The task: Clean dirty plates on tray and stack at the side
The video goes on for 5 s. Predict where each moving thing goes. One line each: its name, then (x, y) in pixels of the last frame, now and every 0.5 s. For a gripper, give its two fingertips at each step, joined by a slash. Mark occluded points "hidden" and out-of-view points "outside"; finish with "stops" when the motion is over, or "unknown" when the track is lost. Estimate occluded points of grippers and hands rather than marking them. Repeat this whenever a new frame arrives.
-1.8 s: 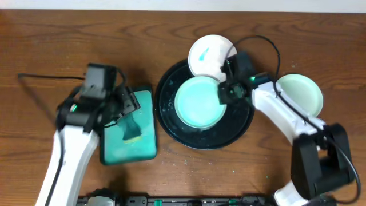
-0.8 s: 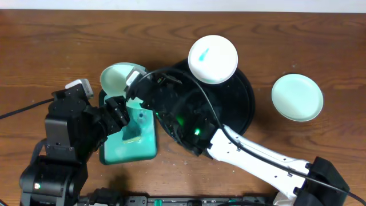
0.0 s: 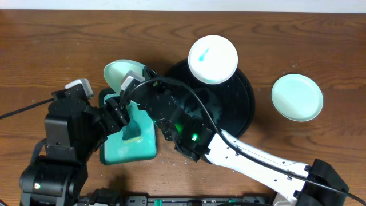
mint green plate: (129, 82) (130, 81) (130, 81) (130, 81) (130, 77) (191, 63) (273, 72) (299, 92) (298, 97) stops
white plate: (213, 60) (213, 60) (213, 60) (213, 60) (213, 60) (213, 60) (213, 60) (213, 60) (213, 60) (213, 74) (213, 84)
robot's right gripper: (146, 69)/(146, 69) (147, 68)/(147, 68) (147, 68)/(147, 68) (147, 68)/(147, 68) (145, 64)/(145, 64) (195, 61)/(195, 61) (321, 87)/(321, 87) (306, 92)/(315, 102) (241, 56)/(256, 56) (236, 69)/(236, 69) (227, 73)/(242, 69)

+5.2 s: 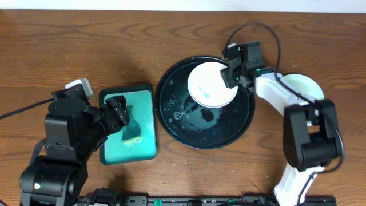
white plate: (213, 85) (207, 95) (205, 97) (205, 96) stops
green and yellow sponge: (130, 126) (130, 126) (130, 126) (130, 126) (130, 126) (131, 126) (136, 121) (151, 111) (176, 94) (195, 91) (188, 95)
robot's left gripper: (99, 108)/(123, 98) (99, 108)/(123, 98) (99, 118)/(124, 108) (108, 121)/(131, 111) (108, 129)/(129, 119) (127, 128)/(136, 123) (135, 123)/(136, 123) (140, 122)/(141, 122) (159, 86)/(160, 85) (208, 94)/(209, 93) (180, 97)/(181, 96)
robot's right gripper: (222, 75)/(232, 70) (227, 96)/(227, 96) (222, 95)/(229, 96) (227, 86)/(227, 86) (225, 90)/(225, 90) stops

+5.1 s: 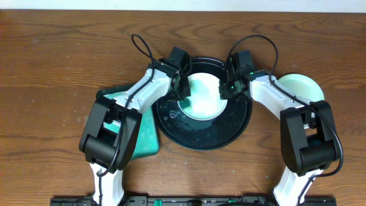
white plate: (202, 96) (202, 96) (202, 96) (202, 96) (202, 96) (202, 96) (202, 96) (201, 96) (190, 96) (161, 94) (132, 93)
green and yellow sponge: (184, 96) (209, 96) (208, 104) (185, 97) (199, 92) (192, 99) (181, 106) (151, 117) (134, 123) stops
robot's left gripper: (180, 96)/(181, 96) (213, 97)/(214, 96) (209, 108)/(210, 107) (179, 97)/(181, 97) (203, 93)/(204, 93) (216, 106)/(217, 105) (174, 98)/(175, 97) (131, 122)/(132, 122) (119, 115)/(138, 105) (101, 117)/(123, 107) (99, 118)/(121, 109)
robot's right gripper: (223, 91)/(223, 91) (223, 92)/(223, 92) (223, 92)/(223, 92) (223, 92)/(223, 92) (223, 92)/(223, 92) (223, 92)/(223, 92) (223, 92)/(223, 92) (221, 90)/(223, 90) (222, 87)/(222, 87) (177, 74)/(177, 74) (149, 74)/(149, 74)

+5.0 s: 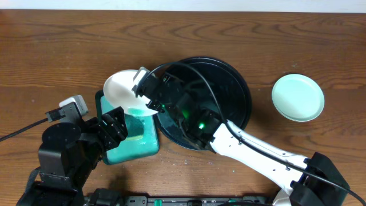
white plate: (132, 93) (127, 75) (121, 76) (122, 76) (122, 76) (123, 75) (214, 58) (283, 72) (304, 86) stops
robot's right gripper: (149, 74)/(149, 74) (147, 61)/(147, 61) (139, 63)/(139, 63) (136, 64)/(136, 64) (136, 64)/(136, 64) (140, 63)/(140, 63) (210, 45)/(210, 45) (328, 99)/(328, 99) (284, 74)/(291, 78) (223, 99)/(251, 88) (259, 118)/(292, 113)

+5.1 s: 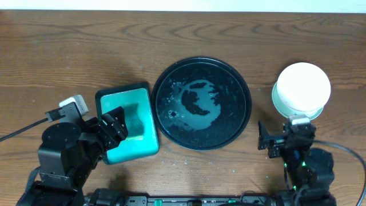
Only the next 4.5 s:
robot's left gripper: (99, 119)/(121, 109) (99, 119)/(121, 109) (99, 119)/(121, 109) (82, 113)/(104, 102) (68, 118)/(92, 110) (73, 121)/(98, 115) (84, 116)/(107, 111) (91, 120)/(113, 115) stops

